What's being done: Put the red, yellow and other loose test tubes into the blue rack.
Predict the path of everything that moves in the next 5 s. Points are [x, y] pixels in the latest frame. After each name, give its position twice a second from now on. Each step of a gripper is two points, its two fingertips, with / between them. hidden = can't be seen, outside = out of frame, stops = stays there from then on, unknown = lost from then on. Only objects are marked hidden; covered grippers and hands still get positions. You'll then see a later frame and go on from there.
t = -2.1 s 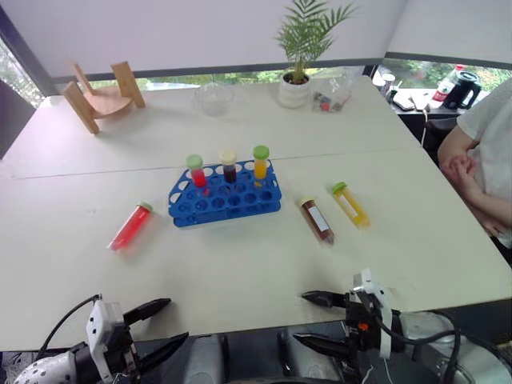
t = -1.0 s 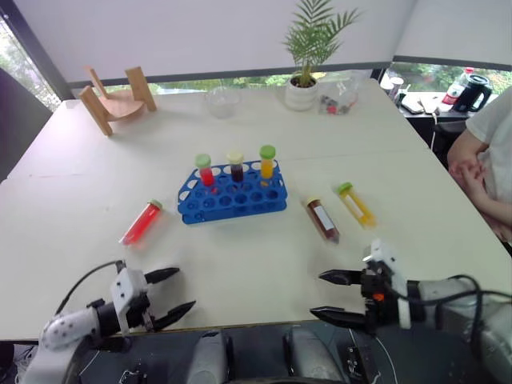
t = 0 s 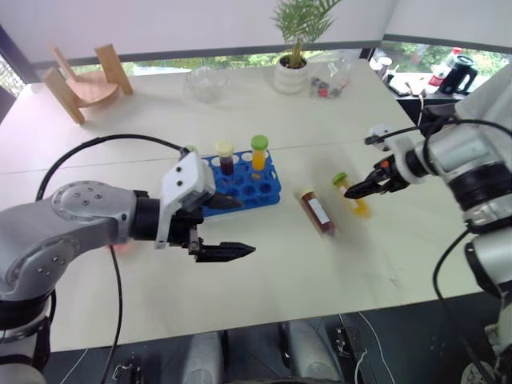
yellow test tube with green cap: [351, 195] [357, 193] [314, 121] [274, 154] [267, 164] [263, 174] [266, 181] [266, 181] [265, 181] [265, 181] hidden
brown test tube with cream cap: [317, 212] [314, 213] [313, 213] [318, 213] hidden hidden hidden hidden [316, 214] [297, 204] [217, 173]
left gripper: [244, 204]/[256, 249] [228, 214]/[241, 256] [186, 213]/[201, 245] [172, 213]/[186, 244] [170, 213]/[184, 243] [171, 213]/[186, 241] [172, 207]/[188, 236] [191, 207]/[206, 239] [207, 207]/[221, 242] [190, 202]/[206, 235] [152, 194]/[166, 221]
right gripper: [353, 189]/[344, 195] [346, 181]/[337, 190] [320, 99]/[301, 107] [283, 136]/[263, 141] [274, 147]/[255, 153] [270, 160]/[252, 166] [277, 155]/[244, 176] [296, 175]/[272, 193] [312, 200]/[297, 213] [289, 185]/[276, 196] [218, 147]/[195, 161]

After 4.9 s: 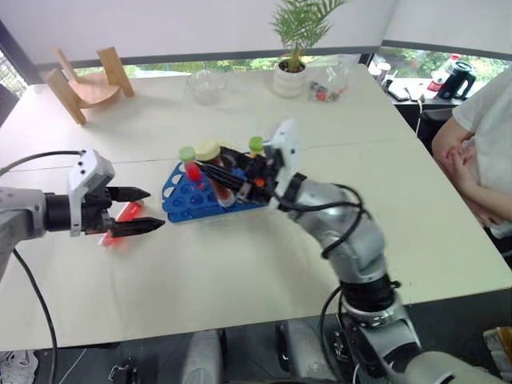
brown test tube with cream cap: [217, 174] [219, 171] [219, 170] [220, 173] [224, 173] [223, 170] [221, 172] [228, 186] [230, 186] stops
red test tube with green cap: [122, 224] [120, 224] [119, 225] [120, 225] [121, 225] [121, 225] [121, 225] [121, 225] [122, 223] [122, 222] [126, 192]
left gripper: [151, 194]/[166, 222] [154, 193]/[168, 221] [155, 194]/[171, 221] [157, 194]/[172, 221] [159, 197]/[176, 222] [164, 201]/[182, 226] [162, 202]/[180, 226] [162, 204]/[179, 229] [150, 201]/[161, 217] [143, 200]/[147, 208] [137, 171]/[144, 177]
right gripper: [218, 146]/[194, 162] [220, 148]/[199, 160] [221, 150]/[202, 160] [220, 154]/[203, 165] [223, 151]/[206, 164] [226, 150]/[205, 161] [223, 154]/[205, 162] [230, 156]/[202, 175] [248, 177]/[236, 214] [261, 198]/[262, 246] [272, 190]/[269, 235]

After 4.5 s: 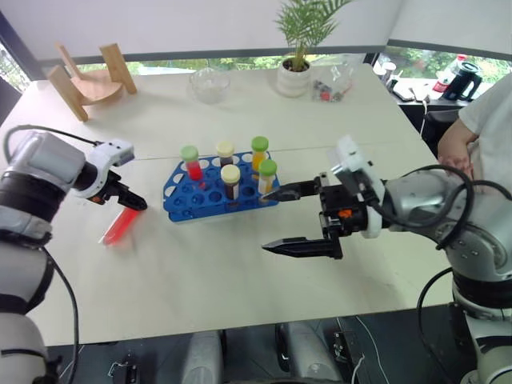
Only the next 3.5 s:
red test tube with green cap: [122, 222] [126, 192] [130, 162] [164, 167] [181, 170] [197, 174] [198, 179] [197, 190]
left gripper: [143, 200]/[147, 208] [137, 171]/[144, 177] [131, 141]/[141, 146] [160, 148]/[174, 153] [177, 152]/[191, 158] [193, 156]/[209, 163] [192, 162]/[209, 170] [192, 163]/[210, 178]
right gripper: [261, 198]/[262, 246] [272, 190]/[269, 235] [283, 182]/[277, 223] [284, 175]/[276, 212] [282, 173]/[272, 209] [281, 170]/[269, 205] [280, 164]/[267, 198] [280, 161]/[268, 195]

